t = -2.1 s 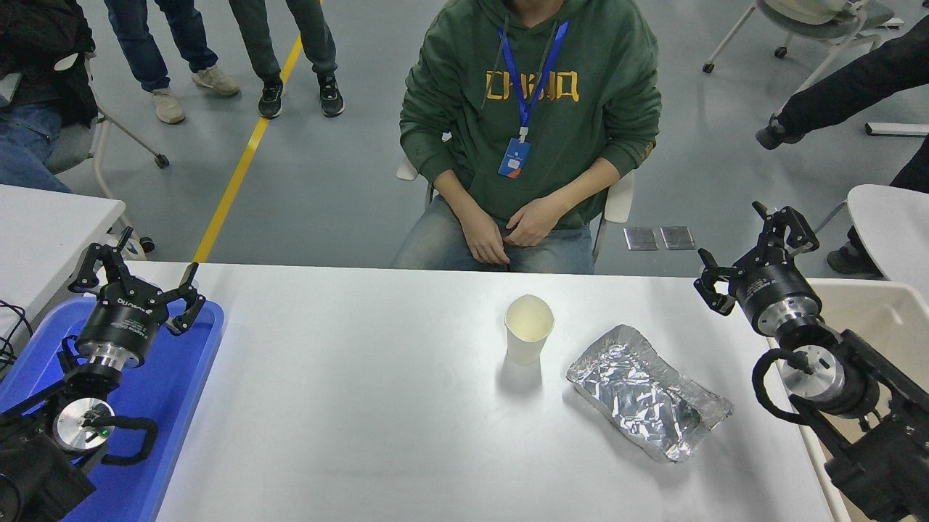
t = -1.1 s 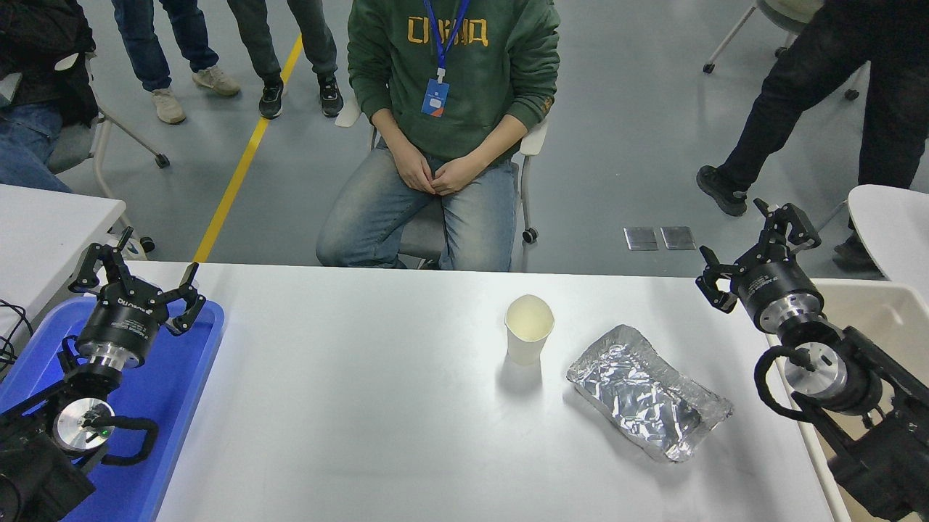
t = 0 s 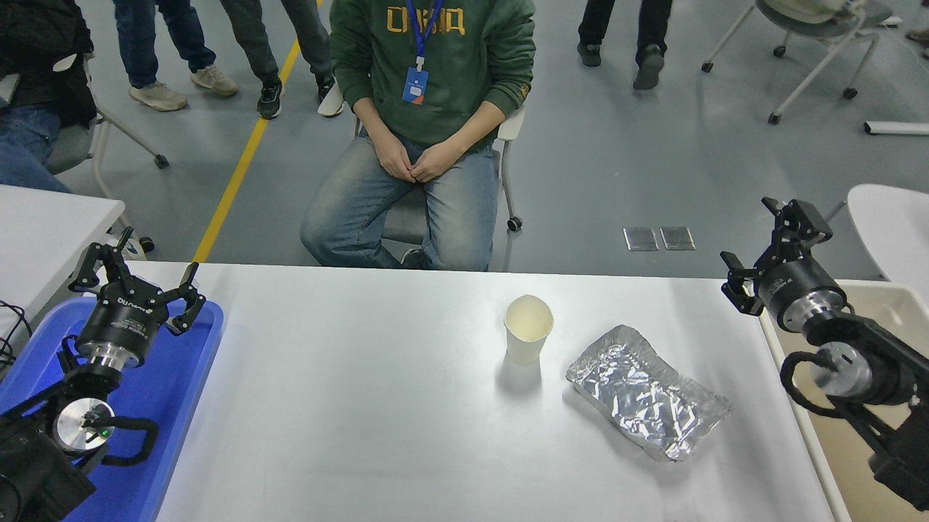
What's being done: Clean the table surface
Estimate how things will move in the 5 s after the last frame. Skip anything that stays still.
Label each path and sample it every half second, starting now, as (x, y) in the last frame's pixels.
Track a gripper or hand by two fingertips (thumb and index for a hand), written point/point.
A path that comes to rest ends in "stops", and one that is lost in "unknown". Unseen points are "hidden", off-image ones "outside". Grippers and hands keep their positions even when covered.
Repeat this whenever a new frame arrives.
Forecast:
white paper cup: (528, 329) (528, 329) (528, 329) (528, 329) (528, 329) (528, 329) (535, 329) (547, 331) (545, 327) (536, 318) (540, 286)
right gripper: (723, 254)/(765, 200) (691, 278)/(689, 225) (594, 295)/(583, 287) (552, 326)/(543, 319) (533, 326)/(526, 319) (526, 325)/(520, 317) (543, 329)/(538, 321) (553, 328)/(549, 322) (546, 327)/(542, 321) (541, 321)/(537, 313) (550, 288)/(546, 281)

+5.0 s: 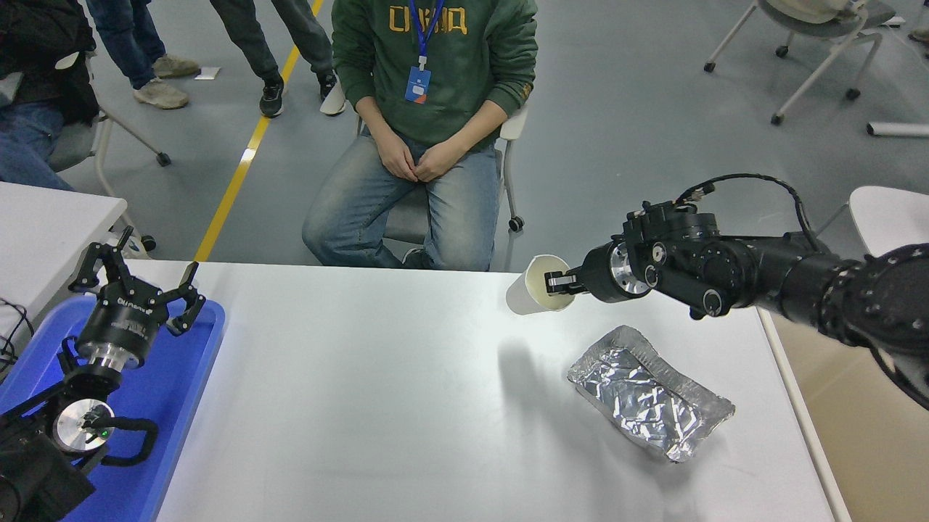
white paper cup: (540, 286) (628, 230) (710, 199) (791, 202) (877, 225) (917, 304) (899, 359) (872, 399) (868, 410) hidden hidden
right gripper: (550, 287)/(546, 280) (641, 235)/(645, 220) (724, 208)/(735, 191) (808, 214)/(820, 199) (894, 239)/(903, 230) outside outside (852, 397)/(864, 390) (853, 402)/(864, 394) (867, 380)/(873, 367) (827, 340)/(833, 310)

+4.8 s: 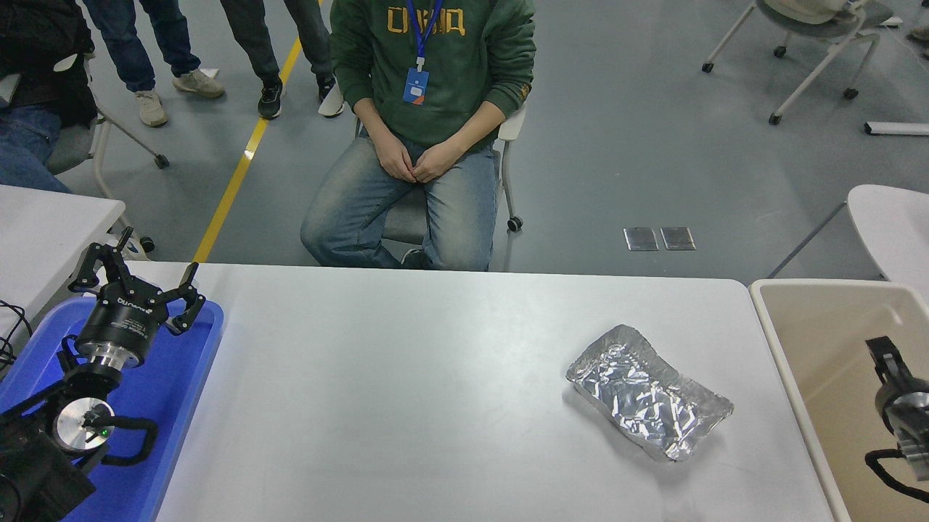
right gripper: (875, 357)/(875, 339) (746, 311)/(761, 261) (647, 286)/(682, 233) (601, 273)/(646, 227) (599, 289)/(628, 236) (628, 319)/(624, 268) (690, 357)/(676, 328) (746, 408)/(737, 399) (742, 443)/(738, 433) (697, 435)/(701, 419) (670, 422)/(675, 407)

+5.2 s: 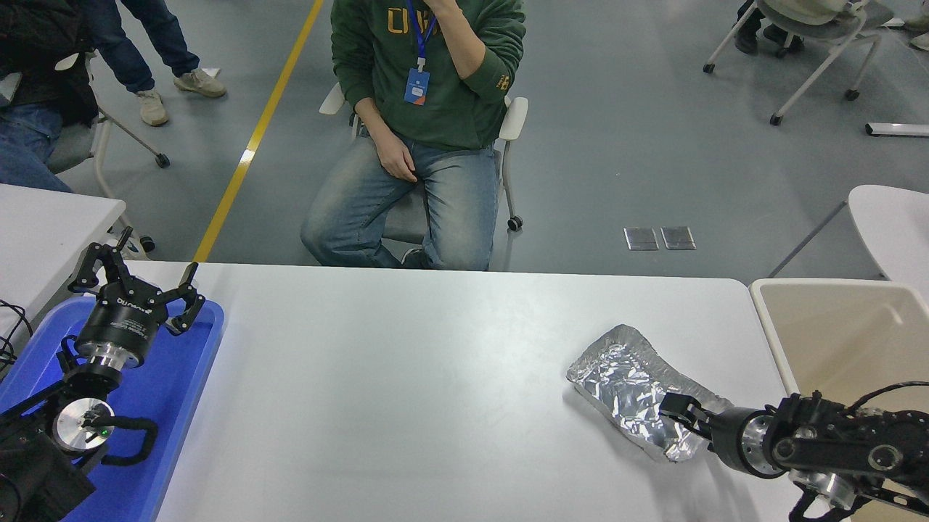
silver foil bag: (647, 393) (642, 390) (638, 402) (676, 375) (768, 331) (837, 310) (851, 294) (866, 253) (881, 232) (889, 258) (883, 299)
right gripper: (663, 413)/(668, 399) (666, 428)/(672, 412) (680, 421)/(684, 409) (727, 398)/(733, 382) (834, 363)/(847, 339) (911, 352)/(915, 339) (923, 352)/(926, 341) outside outside outside (893, 334)/(909, 329)

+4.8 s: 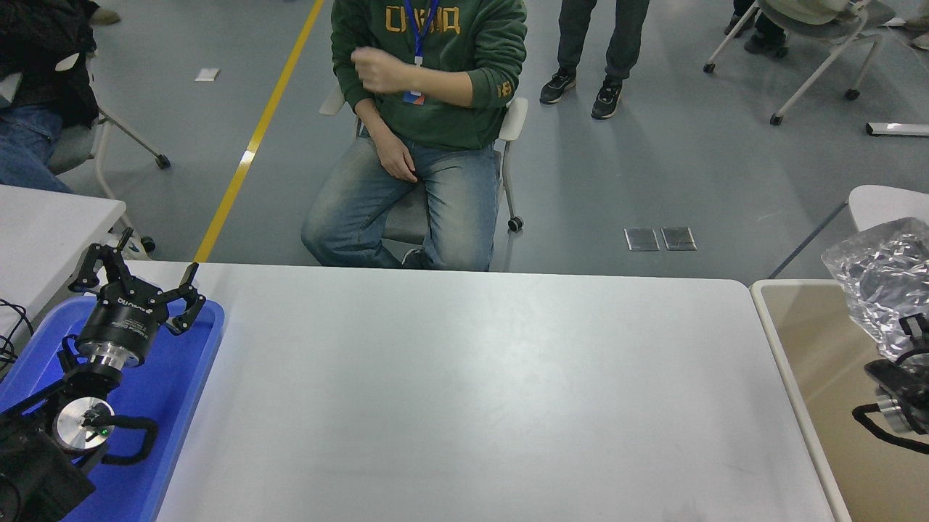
silver foil bag: (891, 284) (870, 324) (814, 372) hidden hidden hidden hidden hidden hidden hidden hidden
grey wheeled chair: (431, 133) (431, 133) (431, 133) (431, 133) (431, 133) (431, 132) (430, 126) (427, 119) (425, 110) (425, 104) (425, 102)
right gripper: (903, 322)/(919, 316) (876, 355)/(893, 350) (870, 368)/(886, 365) (882, 345)/(895, 338) (837, 329)/(843, 290) (697, 299)/(711, 238) (606, 261)/(642, 208) (604, 262)/(649, 215) (621, 278)/(665, 231) (663, 333)/(655, 279) (686, 390)/(676, 381)
left hand: (412, 168)/(415, 181) (396, 161)/(399, 174) (334, 148)/(322, 160) (340, 125)/(325, 133) (344, 112)/(328, 120) (348, 107)/(333, 116) (352, 103)/(335, 115) (395, 96)/(379, 110) (517, 81)/(505, 100) (528, 61)/(494, 61) (510, 54)/(491, 52)
right hand: (361, 51)/(353, 58) (429, 184)/(426, 201) (424, 188)/(421, 206) (476, 147)/(479, 163) (502, 121)/(507, 134) (505, 103)/(512, 114) (511, 89)/(518, 98) (561, 73)/(565, 83) (697, 115)/(700, 128) (744, 120)/(740, 133) (800, 86)/(803, 99)

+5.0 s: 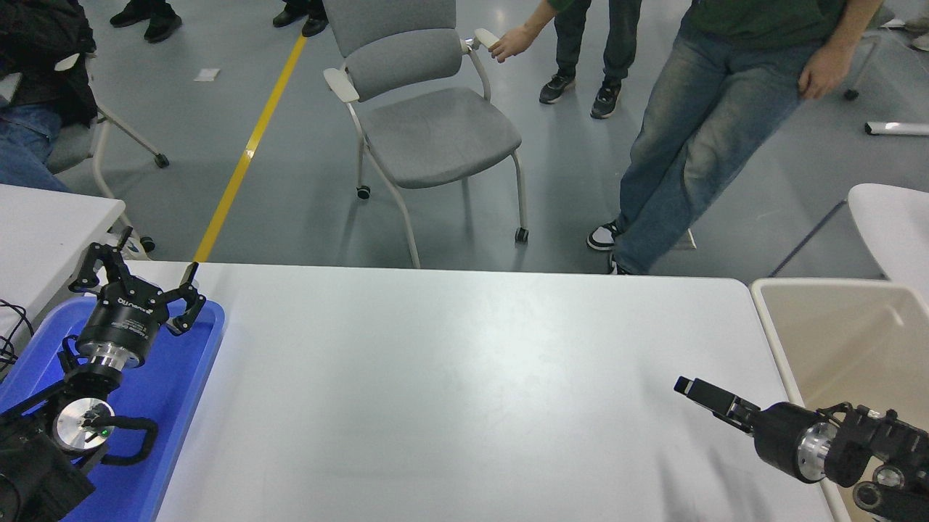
crumpled brown paper: hidden hidden hidden hidden hidden hidden hidden hidden (755, 502) (852, 409) (914, 342)
grey wheeled chair: (425, 101) (485, 109) (541, 117) (595, 126) (602, 118) (599, 111) stops
right gripper: (687, 391)/(676, 383) (744, 498)/(790, 488) outside outside outside outside outside outside (761, 507)/(758, 497) (851, 409)/(849, 398) outside
left hand: (509, 54)/(491, 52) (577, 62)/(558, 69) (642, 86)/(618, 94) (696, 103)/(678, 111) (705, 96)/(685, 102) (711, 58)/(699, 65) (724, 7)/(717, 12) (721, 7)/(714, 13) outside outside outside
right hand: (801, 86)/(804, 99) (838, 84)/(841, 99) (868, 107)/(868, 121) (868, 107)/(864, 122) (858, 107)/(853, 121) (875, 79)/(872, 97) (906, 53)/(904, 67) (903, 62)/(896, 74) outside outside outside

